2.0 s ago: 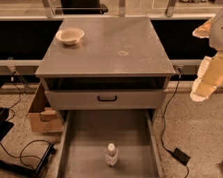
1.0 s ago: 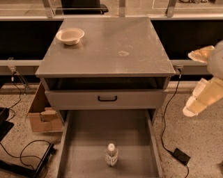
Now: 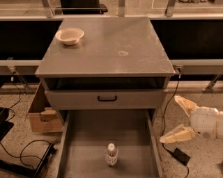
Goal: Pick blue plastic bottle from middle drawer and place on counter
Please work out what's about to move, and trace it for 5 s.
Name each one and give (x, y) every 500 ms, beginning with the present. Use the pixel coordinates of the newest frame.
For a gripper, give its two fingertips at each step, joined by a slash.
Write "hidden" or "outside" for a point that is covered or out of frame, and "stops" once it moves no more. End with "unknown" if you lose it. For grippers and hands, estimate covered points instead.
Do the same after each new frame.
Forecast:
clear plastic water bottle: (111, 155) (111, 155) (111, 155) (111, 155) (111, 155) (111, 155) (111, 155) (111, 154) (111, 153) (113, 152) (119, 148)
robot gripper: (175, 97)/(161, 140) (169, 101)/(158, 145) (163, 102)/(152, 146) (146, 107)/(137, 150) (134, 114)/(127, 155) (125, 121)/(120, 162) (116, 128)/(114, 168) (113, 133)/(111, 165) (111, 139)/(108, 163) (111, 141)/(109, 160) (118, 138)/(115, 155)

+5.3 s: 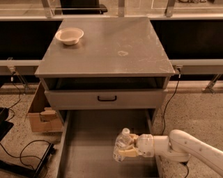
clear plastic water bottle: (122, 145) (133, 114) (143, 82) (139, 46) (125, 27) (116, 28) (112, 30) (110, 33) (108, 36) stops
robot gripper: (122, 136)/(118, 152) (133, 104)/(127, 121) (144, 72)/(136, 90) (141, 38)/(131, 52) (127, 19)/(116, 29) (116, 22)/(107, 31) (112, 25)/(103, 34) (110, 29)/(102, 37) (108, 33)/(100, 41) (109, 32)/(99, 43) (113, 27)/(98, 43)

